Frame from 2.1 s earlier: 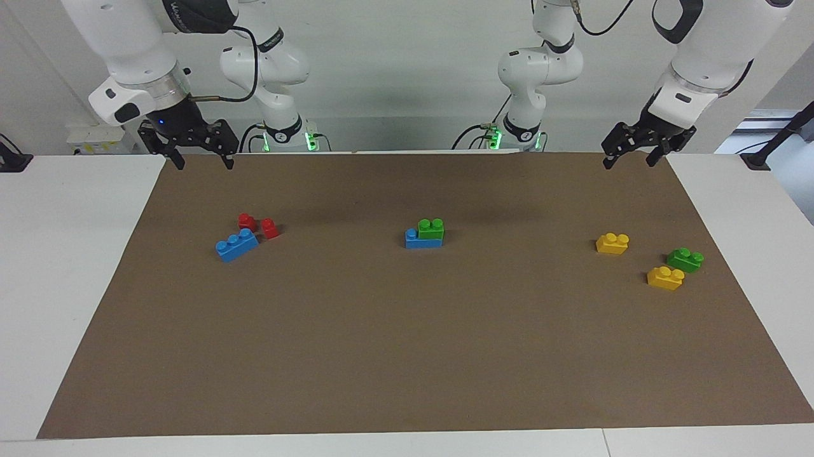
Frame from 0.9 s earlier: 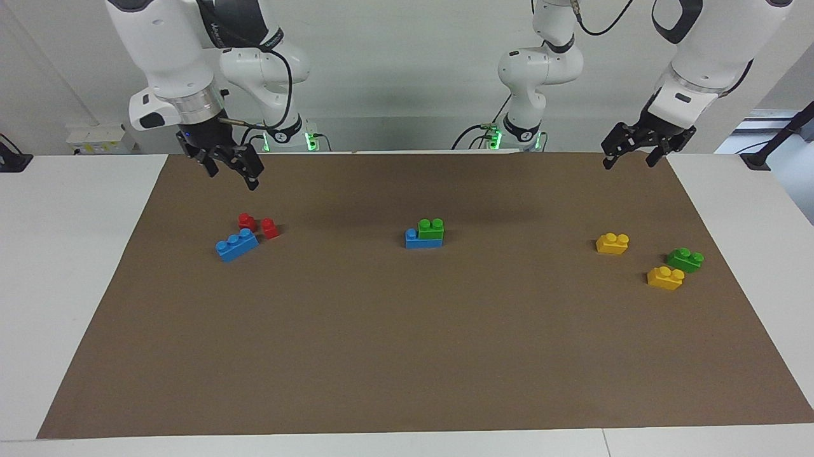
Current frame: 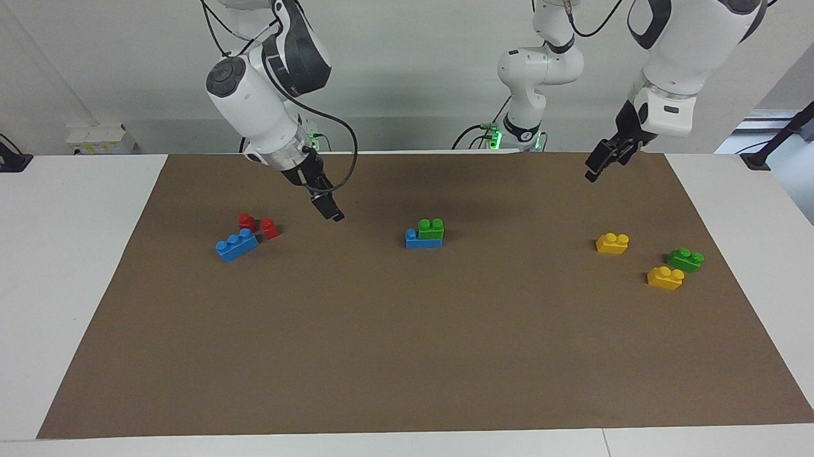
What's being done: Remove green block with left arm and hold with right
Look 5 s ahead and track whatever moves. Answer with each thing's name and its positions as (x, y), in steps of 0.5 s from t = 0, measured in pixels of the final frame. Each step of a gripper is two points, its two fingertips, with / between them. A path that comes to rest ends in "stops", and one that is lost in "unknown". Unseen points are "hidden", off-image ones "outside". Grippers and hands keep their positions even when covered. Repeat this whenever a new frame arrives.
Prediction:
robot's left gripper: (594, 177)/(624, 162) (555, 191)/(567, 164) (511, 201)/(508, 173) (471, 214)/(465, 187) (456, 231)/(447, 204) (450, 236)/(441, 209) (444, 235)/(434, 209) (440, 240)/(430, 215) (439, 240)/(433, 224) (438, 238)/(434, 229) (441, 227)/(438, 218)
robot's right gripper: (329, 191)/(339, 218) (363, 201)/(367, 231) (382, 209)/(385, 237) (389, 214)/(392, 241) (402, 224)/(404, 250) (410, 227)/(412, 253) (412, 233)/(413, 251) (413, 239)/(413, 248) stops

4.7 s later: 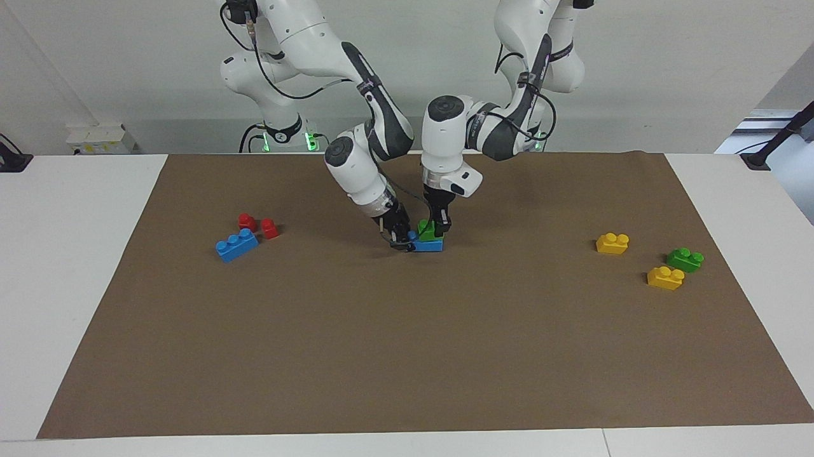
green block: (430, 231) (443, 211) (508, 211) (568, 218) (595, 250) (595, 273) (597, 280) stops
long blue block: (425, 242) (414, 247) (338, 257) (272, 266) (266, 268) stops
robot's left gripper: (438, 237)/(435, 228) (451, 216)/(448, 207) (513, 217)/(510, 206) (587, 223)/(586, 213) (605, 259)/(606, 249) (606, 284)/(608, 274) (607, 292)/(610, 280) (614, 299)/(622, 274) (621, 276)/(641, 255) (631, 229)/(665, 217) (624, 168)/(665, 164)
robot's right gripper: (412, 240)/(412, 249) (404, 245)/(403, 255) (306, 258)/(306, 268) (258, 269)/(258, 279) (256, 269)/(256, 279) (252, 264)/(252, 283) (246, 250)/(247, 278) (224, 210)/(243, 230) (199, 181)/(239, 186) (186, 171)/(231, 170) (186, 169)/(231, 168)

